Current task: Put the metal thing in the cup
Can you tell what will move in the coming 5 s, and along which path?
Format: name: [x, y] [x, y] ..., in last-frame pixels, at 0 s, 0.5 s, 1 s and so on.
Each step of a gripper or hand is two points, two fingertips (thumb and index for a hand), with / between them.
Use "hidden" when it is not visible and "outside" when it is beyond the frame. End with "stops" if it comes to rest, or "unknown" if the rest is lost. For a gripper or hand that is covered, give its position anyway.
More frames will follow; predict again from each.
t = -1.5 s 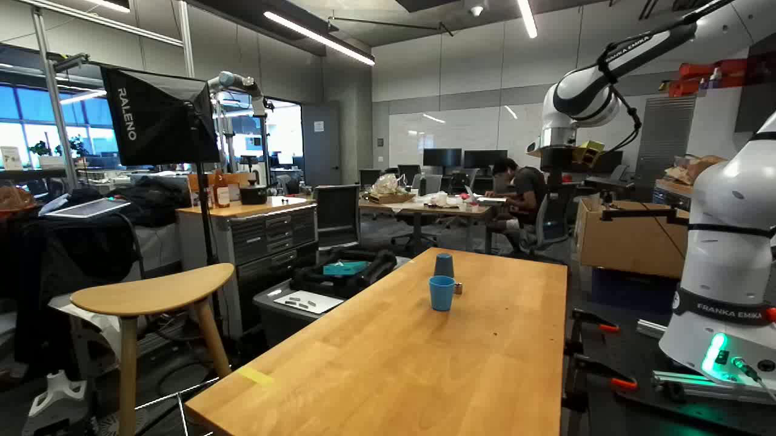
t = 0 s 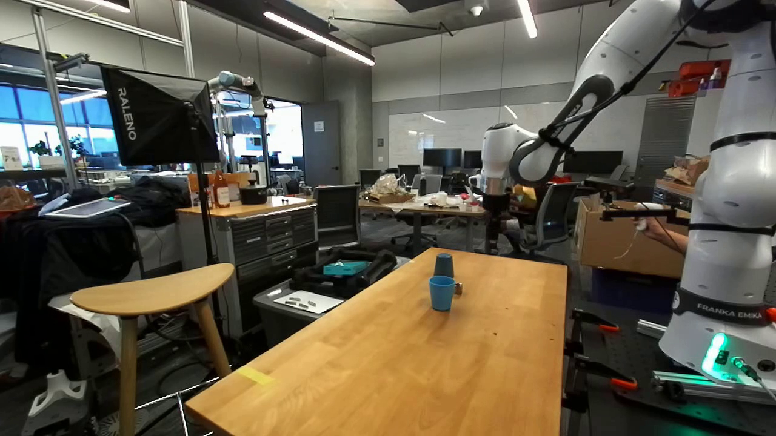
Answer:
small metal piece: [458, 288] [458, 288] [458, 288] [458, 288] [458, 288] [458, 288] [458, 288] [456, 289] [451, 282] [445, 272] [441, 269]
human hand: [645, 212]/[635, 219] [646, 217]/[637, 224] [648, 222]/[638, 230] [648, 227]/[638, 234] [645, 229]/[635, 236] [642, 230]/[632, 238] [640, 233]/[629, 240] [651, 223]/[641, 228] [659, 214]/[648, 219] [665, 205]/[653, 211] [661, 203]/[649, 210]
gripper: [493, 233]/[493, 247] [490, 250]/[488, 265] [486, 262]/[480, 274] [476, 264]/[467, 276] [474, 275]/[464, 287] [468, 279]/[457, 291] [461, 287]/[453, 296] [458, 290]/[454, 294] [453, 279]/[449, 283] [448, 270]/[445, 273] [444, 273]/[441, 276]

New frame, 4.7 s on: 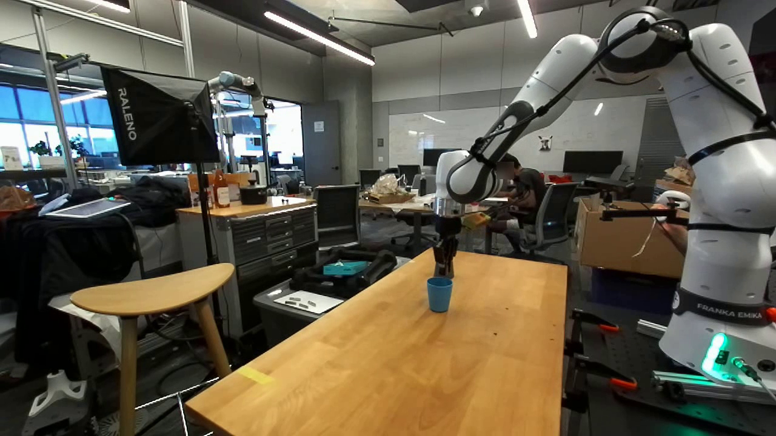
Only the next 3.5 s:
human hand: [667, 202]/[655, 208] [656, 206]/[643, 213] [644, 210]/[632, 218] [640, 210]/[628, 219] [645, 203]/[632, 210] [652, 191]/[639, 197] [664, 174]/[651, 182] [674, 163]/[660, 171]
gripper: [447, 272]/[443, 274] [444, 274]/[441, 277] [445, 278]/[441, 281] [443, 288]/[440, 291] [442, 287]/[436, 292] [432, 278]/[428, 281] [427, 266]/[425, 267] [437, 228]/[431, 234]

